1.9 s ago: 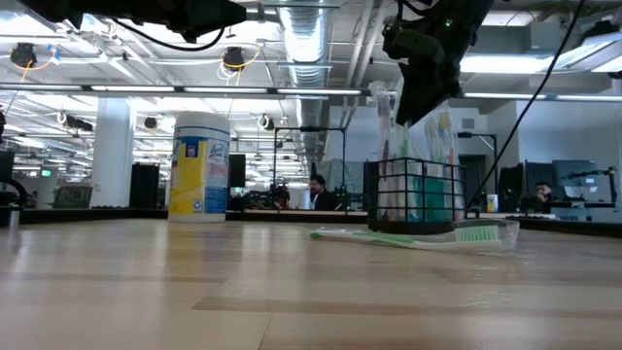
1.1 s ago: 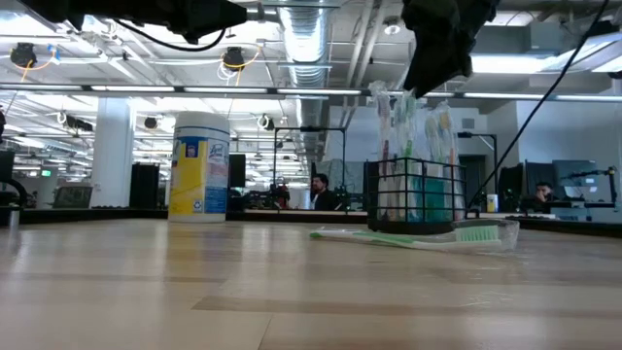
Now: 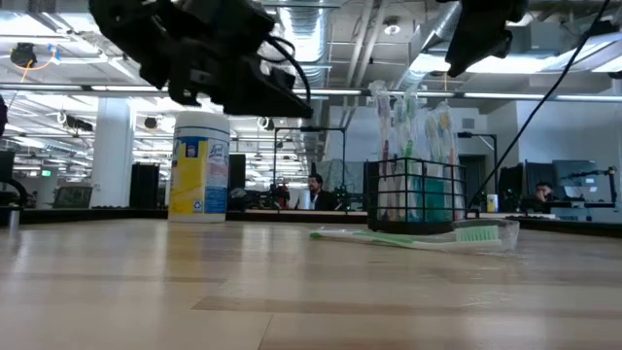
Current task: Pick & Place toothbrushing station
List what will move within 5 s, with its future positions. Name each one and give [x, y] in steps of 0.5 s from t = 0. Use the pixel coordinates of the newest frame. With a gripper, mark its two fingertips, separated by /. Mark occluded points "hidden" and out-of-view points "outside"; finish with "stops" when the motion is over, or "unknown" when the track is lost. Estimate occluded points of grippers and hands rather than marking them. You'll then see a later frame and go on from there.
wrapped green and white toothbrush: [415, 237] [415, 237] [415, 237] [415, 237] [416, 238] [417, 238] [413, 236] [405, 231] [391, 161] [376, 91] [347, 97]
robot's left gripper: [310, 112]/[304, 112] [345, 174]/[338, 175] [356, 197]/[343, 205] [356, 212]/[343, 221] [353, 220]/[341, 229] [350, 242]/[338, 250] [342, 244]/[340, 244] [344, 230]/[343, 230] [351, 198]/[351, 199] [330, 116]/[329, 116] [300, 114]/[300, 114]
robot's right gripper: [448, 66]/[449, 76] [447, 87]/[448, 95] [441, 94]/[442, 101] [417, 75]/[420, 86] [411, 71]/[414, 82] [411, 70]/[413, 81] [411, 70]/[413, 81] [411, 71]/[414, 82] [411, 71]/[414, 82] [408, 69]/[411, 80] [394, 56]/[395, 67]

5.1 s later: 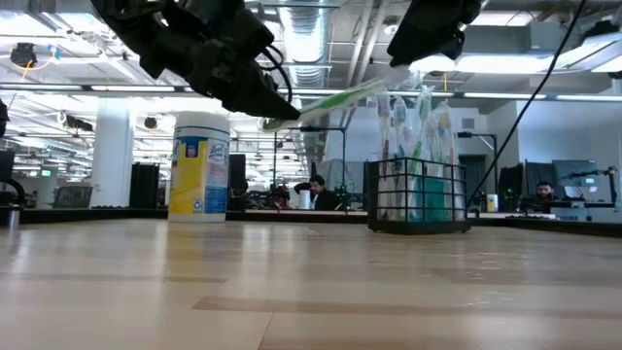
wrapped green and white toothbrush: [341, 99] [339, 105] [318, 51] [295, 10] [293, 7] [293, 6] [293, 6] [292, 5] [306, 7] [345, 24] [373, 51]
robot's left gripper: [299, 119]/[299, 118] [301, 122]/[301, 122] [299, 68]/[299, 68] [275, 30]/[275, 29] stops
robot's right gripper: [392, 55]/[394, 66] [387, 57]/[390, 66] [369, 40]/[373, 50] outside/[345, 5] outside/[320, 5] outside/[316, 3] outside outside outside [348, 7]/[348, 7] [377, 24]/[377, 24]

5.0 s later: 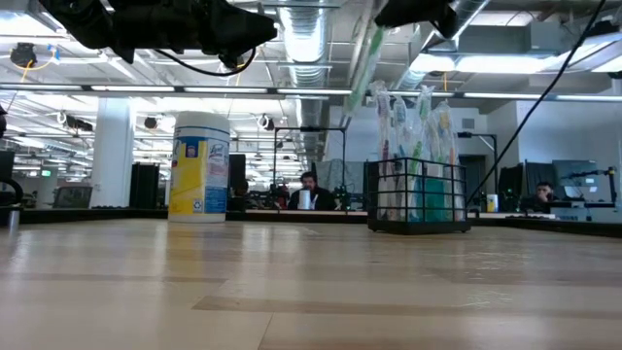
wrapped green and white toothbrush: [373, 51] [397, 78] [406, 84] [413, 91] [410, 100] [402, 114] [398, 137] [398, 152] [398, 160] stops
robot's right gripper: [377, 24]/[377, 24] [397, 54]/[397, 54] [400, 72]/[401, 72] [415, 65]/[416, 65] [411, 74]/[412, 75] [405, 93]/[405, 93] [396, 114]/[396, 114] [390, 131]/[390, 132] [390, 148]/[392, 149] [391, 149]/[395, 150] [391, 122]/[399, 127]

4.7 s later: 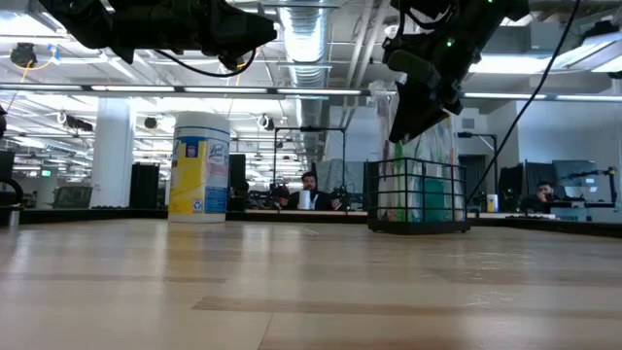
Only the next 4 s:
robot's left gripper: [277, 34]/[274, 27] [277, 34]/[274, 27] [277, 34]/[274, 27] [277, 34]/[274, 27] [277, 34]/[274, 27] [277, 35]/[274, 27] [277, 34]/[274, 27] [277, 35]/[274, 27] [242, 34]/[240, 28]
robot's right gripper: [391, 143]/[397, 145] [395, 115]/[403, 121] [402, 77]/[409, 87] [430, 33]/[430, 45] outside/[448, 1] outside [504, 3]/[485, 21] [514, 50]/[495, 63] [513, 75]/[495, 89]

